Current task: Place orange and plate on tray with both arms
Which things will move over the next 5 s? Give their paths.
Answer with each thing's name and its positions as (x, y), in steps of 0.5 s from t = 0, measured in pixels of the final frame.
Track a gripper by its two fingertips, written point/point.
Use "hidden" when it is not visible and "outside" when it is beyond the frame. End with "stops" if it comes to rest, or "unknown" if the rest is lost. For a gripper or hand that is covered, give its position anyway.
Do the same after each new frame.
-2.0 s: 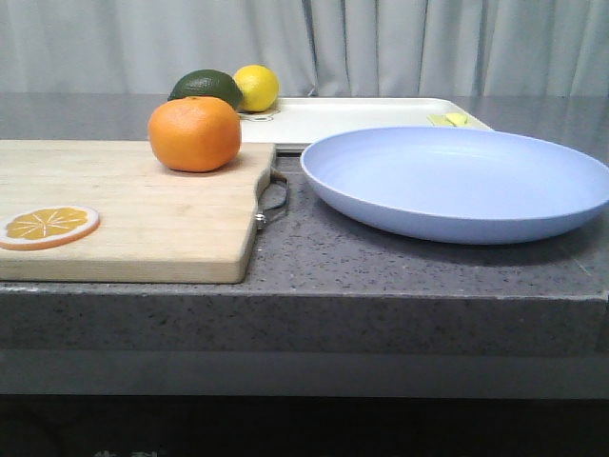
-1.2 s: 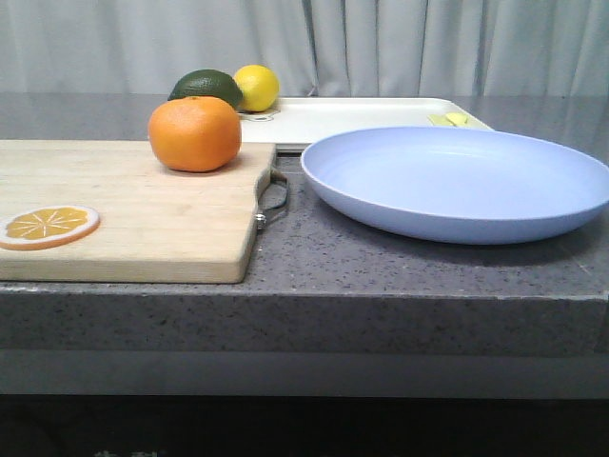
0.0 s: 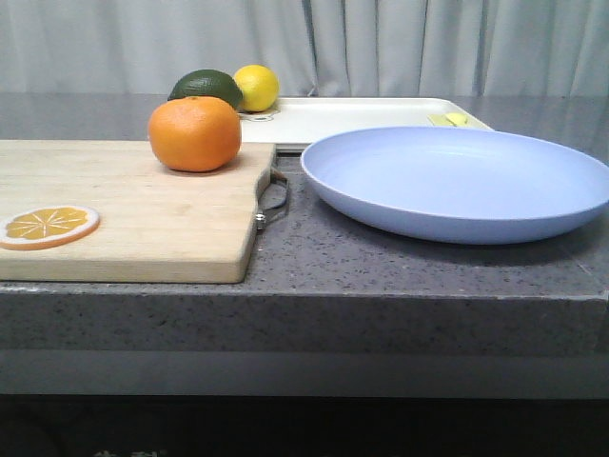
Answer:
orange: (194, 134) (194, 134) (194, 134) (194, 134) (194, 134) (194, 133) (254, 117) (401, 82) (444, 157) stops
left gripper: outside outside outside outside (124, 76)/(218, 89) (158, 125)/(247, 144) (217, 122)/(306, 141) (362, 91)/(456, 108) (401, 141)/(499, 168) (393, 77)/(513, 98) outside

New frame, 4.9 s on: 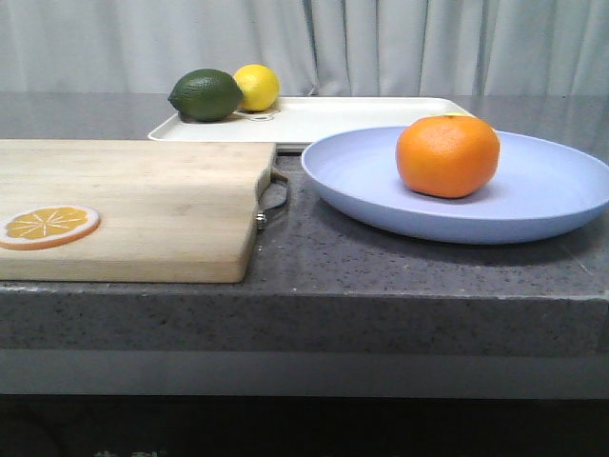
orange: (447, 157) (447, 157) (447, 157) (447, 157) (443, 156) (439, 155) (442, 143) (396, 46) (369, 63) (343, 81) (348, 98)
light blue plate: (458, 184) (458, 184) (458, 184) (458, 184) (455, 184) (451, 185) (454, 171) (400, 70) (363, 73) (326, 77) (337, 99)
right gripper: outside outside (562, 131)/(607, 135) (557, 156)/(597, 161) (557, 170)/(590, 177) (559, 180)/(583, 189) (562, 154)/(586, 166) (509, 81)/(530, 87) (455, 88)/(470, 97) (402, 97)/(411, 107) (408, 106)/(426, 121)

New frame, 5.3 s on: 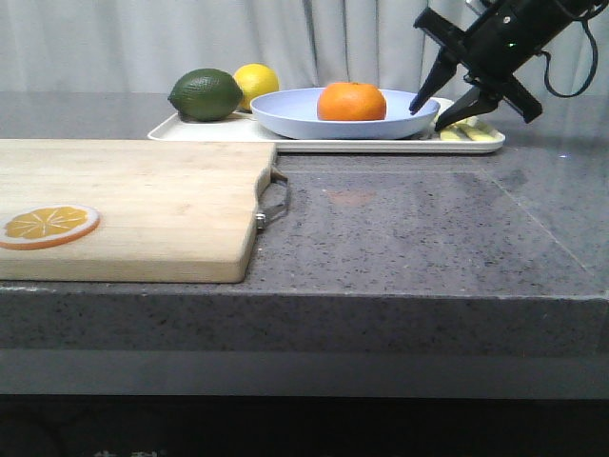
right gripper: (412, 112)/(437, 129) (455, 35)/(489, 49) outside outside outside outside outside outside outside outside outside

